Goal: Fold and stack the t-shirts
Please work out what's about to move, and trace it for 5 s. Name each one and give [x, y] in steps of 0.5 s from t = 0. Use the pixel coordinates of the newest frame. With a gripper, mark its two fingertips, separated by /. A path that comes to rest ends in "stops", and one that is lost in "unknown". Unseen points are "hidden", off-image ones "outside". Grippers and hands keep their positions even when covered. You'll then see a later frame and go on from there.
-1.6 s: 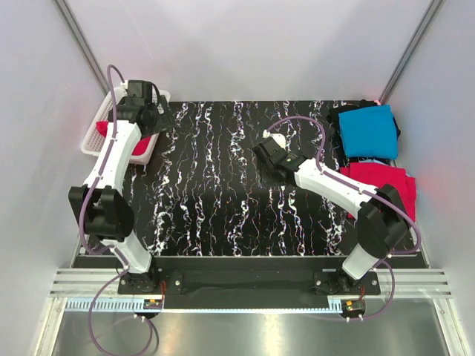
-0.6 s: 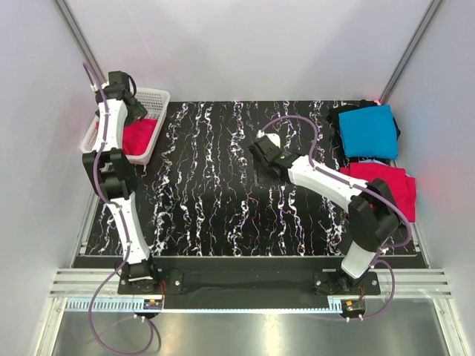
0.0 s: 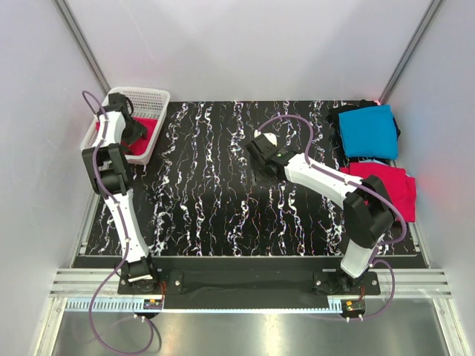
red t-shirt: [128, 136] [135, 123] [151, 113] [231, 133] [254, 171] [259, 179] [259, 179] [259, 179] [259, 179] [260, 175] [266, 167]
robot's left gripper: [133, 153]/[144, 140] [140, 142]/[140, 142] [145, 95]/[145, 95] [208, 110]/[211, 110] [172, 113]/[198, 106] [198, 150]/[222, 145] [214, 183]/[238, 181] [211, 188]/[236, 187] [210, 190]/[235, 188] [210, 189]/[235, 188] [207, 185]/[232, 182]
robot's right gripper: [258, 182]/[271, 180] [258, 183]/[270, 181] [261, 182]/[273, 181] [289, 161]/[301, 166] [293, 168]/[304, 172] [288, 196]/[299, 198] [294, 223]/[303, 225] [301, 231]/[313, 234] [289, 224]/[303, 227] [293, 210]/[293, 210] [300, 161]/[300, 161]

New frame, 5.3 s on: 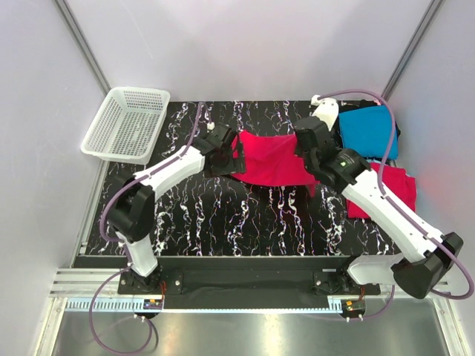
red t-shirt: [275, 161] [291, 166] [286, 169] [277, 177] [267, 184] [263, 162] [256, 155] [249, 179] [252, 221] stops
robot's left gripper: [220, 177]/[243, 173] [225, 167]/[245, 162] [237, 177]/[237, 177] [218, 168]/[218, 168] [195, 170]/[195, 170] [196, 139]/[196, 139] [178, 128]/[178, 128] [171, 117]/[200, 108] [182, 153]/[207, 148] [181, 199]/[193, 197] [189, 217]/[202, 214]
robot's right gripper: [305, 139]/[305, 139] [315, 131]/[315, 131] [311, 136]/[311, 136] [324, 149]/[324, 149] [350, 163]/[350, 163] [321, 147]/[321, 147] [340, 133]/[340, 133] [322, 124]/[340, 127] [299, 150]/[313, 150] [288, 200]/[298, 200] [279, 242]/[289, 241]

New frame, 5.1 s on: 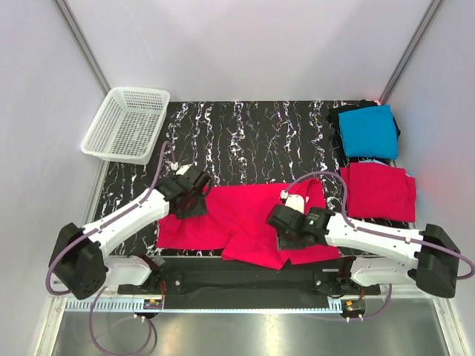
robot's right gripper: [279, 245]/[289, 245] [289, 255]/[299, 255] [280, 250]/[289, 250] [279, 250]/[283, 250] [272, 245]/[277, 245] [261, 254]/[273, 253] [266, 247]/[266, 247] [256, 222]/[266, 220] [261, 253]/[274, 250] [256, 260]/[263, 258] [255, 239]/[255, 239]

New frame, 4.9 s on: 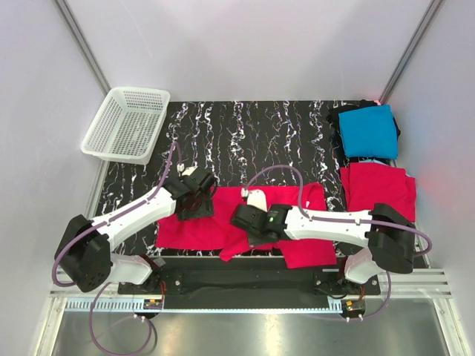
red t-shirt: [252, 221] [255, 217] [266, 200] [271, 193] stops
robot's left gripper: [191, 220]/[209, 217] [189, 219]/[207, 215] [191, 214]/[209, 210] [187, 215]/[205, 210] [174, 219]/[188, 211] [167, 217]/[179, 207] [172, 213]/[173, 213] [175, 212]/[175, 212] [179, 210]/[179, 210] [172, 209]/[172, 209] [169, 209]/[169, 209]
robot's right gripper: [255, 239]/[255, 239] [277, 174]/[277, 174] [280, 129]/[280, 129] [288, 133]/[296, 134] [289, 139]/[297, 140] [289, 164]/[297, 165] [293, 186]/[301, 187] [303, 219]/[310, 221] [292, 233]/[306, 237] [287, 233]/[301, 236] [280, 230]/[292, 231]

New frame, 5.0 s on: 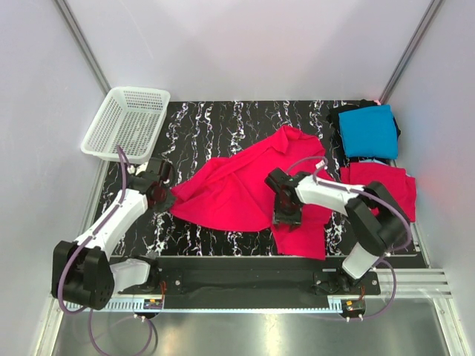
red t-shirt: [267, 191] [261, 179] [262, 180] [262, 182] [262, 182] [262, 182] [262, 182] [262, 182] [262, 181] [264, 177] [256, 170]
robot's left gripper: [169, 209]/[169, 209] [169, 208]/[169, 208] [169, 208]/[169, 208] [169, 206]/[169, 206] [168, 206]/[168, 206] [168, 206]/[168, 206] [168, 206]/[168, 206] [168, 206]/[168, 206] [168, 207]/[168, 207] [164, 201]/[164, 201] [158, 174]/[158, 174]
robot's right gripper: [278, 229]/[291, 230] [274, 193]/[285, 193] [287, 168]/[301, 169] [304, 192]/[317, 194] [313, 214]/[324, 219] [312, 222]/[325, 228] [312, 218]/[323, 225] [312, 221]/[323, 227] [315, 216]/[315, 216] [326, 196]/[326, 196] [348, 159]/[348, 159]

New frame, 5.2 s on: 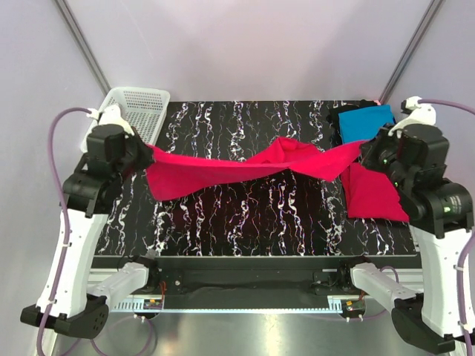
red t-shirt: [249, 165] [247, 167] [246, 169] [245, 171] [267, 132] [257, 178] [253, 180] [251, 164] [250, 156] stops
robot's left gripper: [150, 154]/[150, 154] [141, 135]/[141, 135] [135, 121]/[135, 121] [167, 117]/[167, 117] [128, 129]/[128, 129] [143, 128]/[143, 128] [193, 128]/[193, 128] [165, 127]/[183, 115] [169, 127]/[191, 117] [183, 185]/[205, 175] [179, 185]/[201, 174]
robot's right gripper: [363, 144]/[363, 144] [381, 120]/[381, 120] [370, 100]/[370, 100] [332, 93]/[332, 93] [395, 103]/[395, 103] [382, 103]/[382, 103] [314, 116]/[314, 116] [316, 90]/[324, 89] [309, 122]/[317, 121] [304, 170]/[313, 171] [298, 198]/[307, 200]

